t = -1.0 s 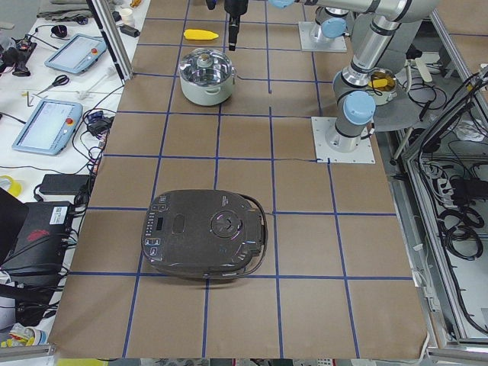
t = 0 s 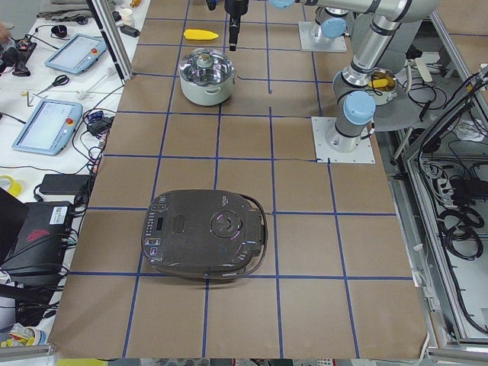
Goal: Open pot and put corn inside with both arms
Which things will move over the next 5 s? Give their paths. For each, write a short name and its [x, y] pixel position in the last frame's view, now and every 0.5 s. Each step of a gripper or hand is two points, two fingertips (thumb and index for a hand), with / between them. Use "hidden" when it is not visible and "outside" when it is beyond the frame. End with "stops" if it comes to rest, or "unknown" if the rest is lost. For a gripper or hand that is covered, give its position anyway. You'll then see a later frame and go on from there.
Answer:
glass pot lid: [206, 66] [206, 66] [206, 66] [206, 66] [206, 66] [206, 66] [206, 66] [206, 66] [204, 61] [202, 57] [196, 71]
human hand: [12, 43]/[9, 48] [25, 34]/[30, 36] stops
robot's left gripper: [232, 52]/[234, 37] [233, 52]/[234, 37] [232, 52]/[233, 37] [228, 54]/[229, 39] [208, 56]/[210, 41] [205, 56]/[205, 42] [204, 64]/[204, 51] [204, 69]/[203, 56] [204, 68]/[204, 60] [201, 58]/[201, 50] [193, 67]/[193, 59]
robot's right gripper: outside outside outside outside outside outside [213, 12]/[215, 2] [204, 25]/[207, 15] [200, 35]/[203, 26] [201, 42]/[204, 33] [200, 43]/[203, 35]

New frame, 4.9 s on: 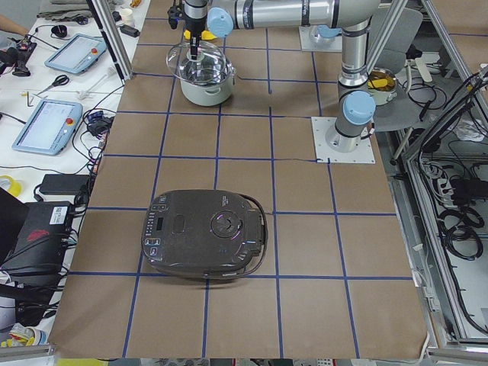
glass pot lid: [196, 62] [198, 99] [200, 134] [206, 149] [209, 159] stops
yellow corn cob: [201, 35] [197, 27] [193, 20] [198, 34] [203, 53] [204, 60] [206, 67] [206, 72] [206, 75] stops
human hand: [27, 34]/[32, 36] [27, 34]/[32, 36] [27, 34]/[32, 36] [27, 34]/[32, 36] [27, 34]/[32, 36] [27, 34]/[32, 36] [27, 34]/[32, 36] [22, 34]/[27, 37] [15, 35]/[19, 39] [8, 35]/[13, 41] [14, 40]/[19, 43]
robot's left gripper: [194, 61]/[195, 52] [190, 95]/[191, 86] [197, 134]/[198, 124] [206, 153]/[207, 144] [207, 159]/[207, 149] [208, 160]/[208, 150] [208, 161]/[209, 151] [208, 161]/[209, 151] [204, 144]/[204, 127] [204, 89]/[203, 73] [217, 59]/[217, 43]
robot's right gripper: [201, 43]/[203, 35] [199, 41]/[201, 36] [192, 27]/[194, 23] [194, 34]/[197, 30] [203, 60]/[205, 56] [207, 71]/[208, 67] [206, 76]/[208, 71] [203, 70]/[208, 59] [203, 28]/[209, 17] outside outside

